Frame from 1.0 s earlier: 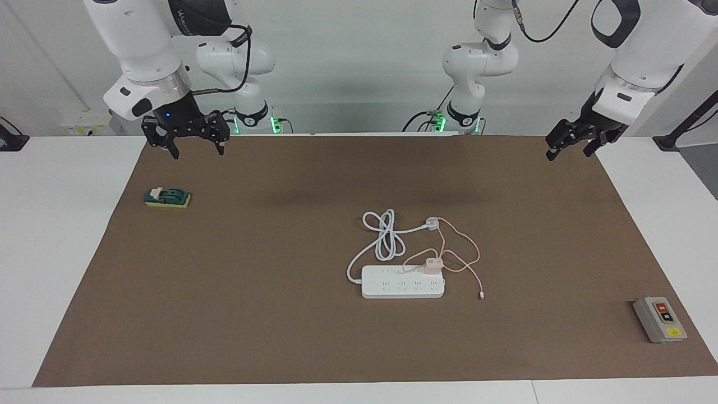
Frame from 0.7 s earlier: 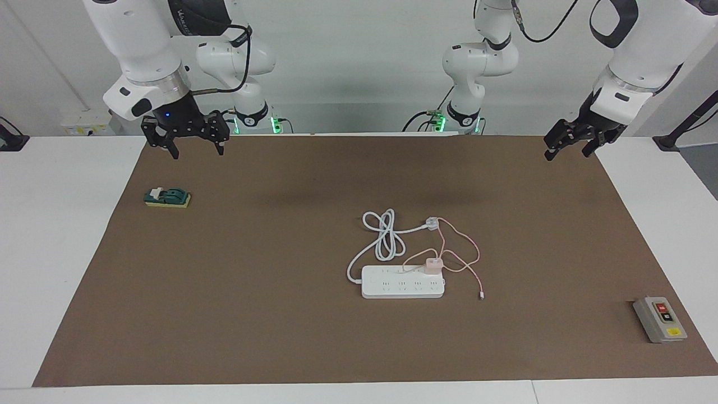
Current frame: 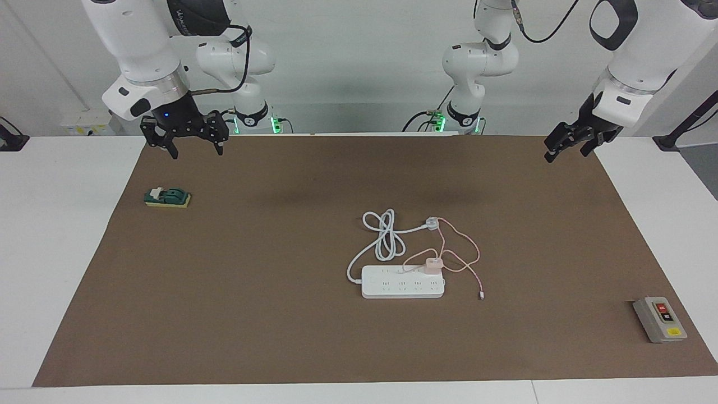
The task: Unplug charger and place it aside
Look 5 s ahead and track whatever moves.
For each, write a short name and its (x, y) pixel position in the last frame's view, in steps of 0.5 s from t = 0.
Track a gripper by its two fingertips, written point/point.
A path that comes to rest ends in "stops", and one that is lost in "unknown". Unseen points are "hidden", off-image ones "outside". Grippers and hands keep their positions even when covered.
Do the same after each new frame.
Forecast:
robot's left gripper: (551, 159)/(583, 153) (532, 193)/(550, 171) (492, 254)/(488, 221) (457, 283)/(448, 251) (448, 285)/(440, 255) (442, 283)/(436, 258) (438, 274)/(436, 265) (438, 274)/(436, 265) (438, 274)/(436, 265) (438, 274)/(436, 265) (452, 271)/(450, 261)
robot's right gripper: (178, 155)/(219, 152) (180, 153)/(220, 153) (267, 171)/(288, 186) (347, 216)/(354, 245) (371, 254)/(375, 286) (374, 266)/(378, 297) (375, 263)/(380, 294) (377, 264)/(383, 294) stops

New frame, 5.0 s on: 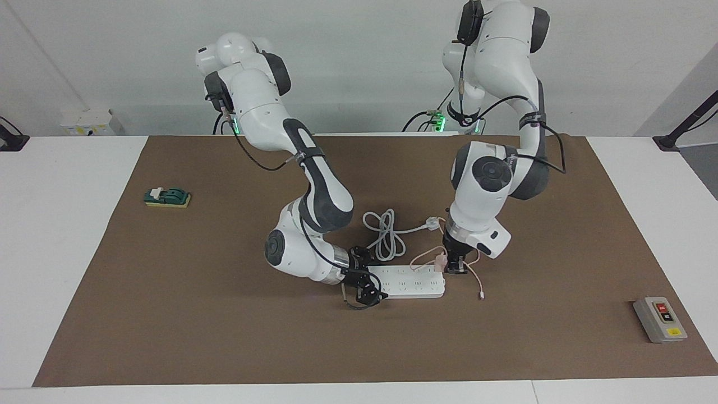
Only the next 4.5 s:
pink charger with cable: (442, 263) (500, 236) (568, 212) (571, 239) (565, 254) stops
robot's left gripper: (448, 271)/(446, 262) (522, 237)/(521, 227) (585, 216)/(586, 207) (579, 224)/(588, 200) (579, 207)/(600, 190) (568, 166)/(598, 158) (557, 155)/(590, 150) stops
robot's right gripper: (379, 267)/(385, 295) (379, 266)/(385, 296) (365, 261)/(371, 292) (292, 215)/(307, 241) (223, 179)/(257, 187) (179, 157)/(220, 155) (182, 159)/(222, 157) (180, 152)/(220, 150) stops

